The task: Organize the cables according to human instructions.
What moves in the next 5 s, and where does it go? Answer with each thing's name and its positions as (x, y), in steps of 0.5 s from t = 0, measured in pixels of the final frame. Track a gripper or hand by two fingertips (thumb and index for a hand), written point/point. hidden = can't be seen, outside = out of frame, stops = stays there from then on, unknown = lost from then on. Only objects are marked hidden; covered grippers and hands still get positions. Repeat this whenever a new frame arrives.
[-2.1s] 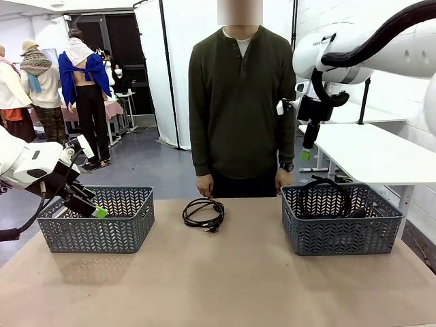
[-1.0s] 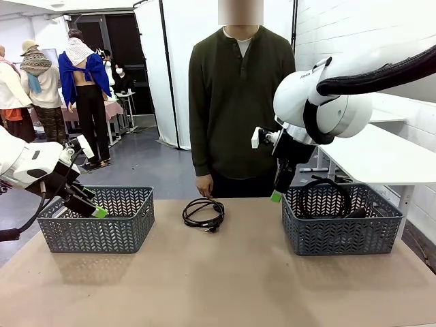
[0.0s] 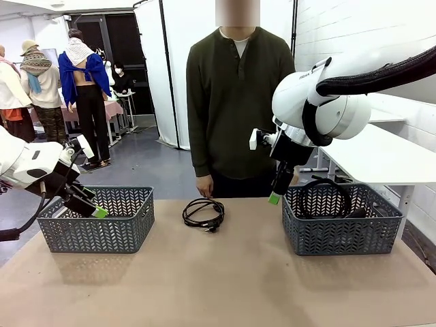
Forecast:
hand on the left: (211, 192)/(209, 198) (201, 192)/(199, 197) (190, 193)/(188, 198) (193, 193)/(190, 198) (199, 193)/(196, 198) (210, 191)/(207, 197) (207, 190)/(205, 196) (210, 190)/(208, 196) stops
hand on the right: (285, 184)/(292, 187) (290, 181)/(300, 186) stops
robot's right gripper: (275, 188)/(271, 203) (275, 188)/(271, 203) (275, 188)/(271, 203) (275, 188)/(271, 203) (274, 187)/(269, 202) (253, 184)/(238, 194) (240, 188)/(219, 193) (235, 191)/(214, 196) (235, 191)/(214, 195) (235, 191)/(214, 195) (233, 191)/(208, 192)

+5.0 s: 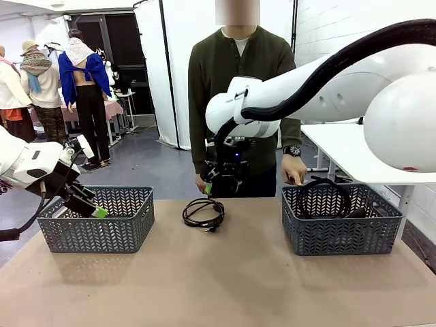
robot's right gripper: (233, 191)/(208, 192) (231, 196)/(206, 195) (234, 202)/(209, 201) (235, 206)/(210, 205) (235, 206)/(210, 205) (234, 207)/(210, 205) (237, 209)/(213, 207) (239, 212)/(215, 210) (241, 215)/(217, 212) (241, 217)/(218, 215) (241, 219)/(218, 217)

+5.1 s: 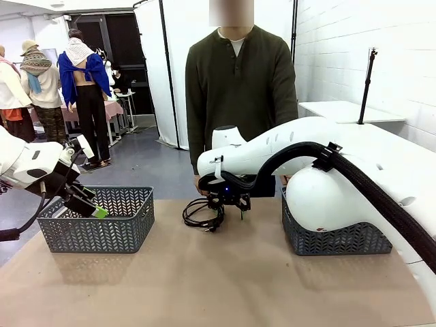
coiled black power cable: (204, 214) (208, 214) (211, 213) (215, 207) (223, 197) (234, 190) (244, 186) (245, 186) (266, 176) (296, 174) (313, 179)
robot's right gripper: (241, 219)/(218, 217) (234, 219)/(222, 218) (231, 216)/(227, 216) (235, 211)/(231, 210) (239, 190)/(235, 190) (251, 175)/(248, 177) (252, 174)/(250, 175) (252, 174)/(250, 175) (273, 164)/(272, 165) (300, 161)/(299, 162) (315, 165)/(314, 167)

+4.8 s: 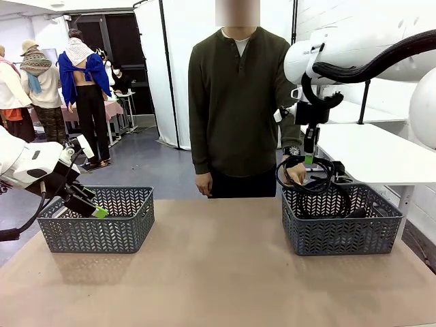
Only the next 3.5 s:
coiled black power cable: (308, 175) (322, 186) (324, 189) (327, 192) (329, 195) (326, 217) stops
robot's right gripper: (309, 163)/(308, 164) (321, 172)/(320, 174) (326, 177)/(325, 178) (328, 180)/(327, 182) (330, 181)/(329, 183) (331, 178)/(328, 183) (333, 172)/(327, 179) (333, 172)/(327, 181)

